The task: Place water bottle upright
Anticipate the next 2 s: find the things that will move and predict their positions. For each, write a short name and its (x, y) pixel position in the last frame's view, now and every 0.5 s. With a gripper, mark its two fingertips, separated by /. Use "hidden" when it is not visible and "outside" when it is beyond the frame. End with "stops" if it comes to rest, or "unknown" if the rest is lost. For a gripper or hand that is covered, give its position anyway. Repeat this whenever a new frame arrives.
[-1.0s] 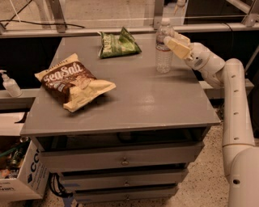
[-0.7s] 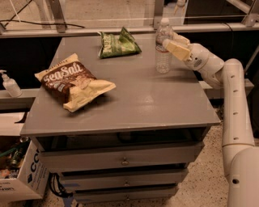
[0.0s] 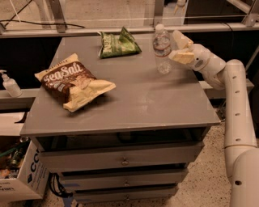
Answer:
clear plastic water bottle: (162, 50) (140, 64) (132, 66) (131, 60) (130, 55)
robot gripper: (170, 56)/(175, 33) (171, 56)/(177, 33) (172, 52)/(179, 28) (172, 45)/(182, 21) (173, 39)/(185, 15)

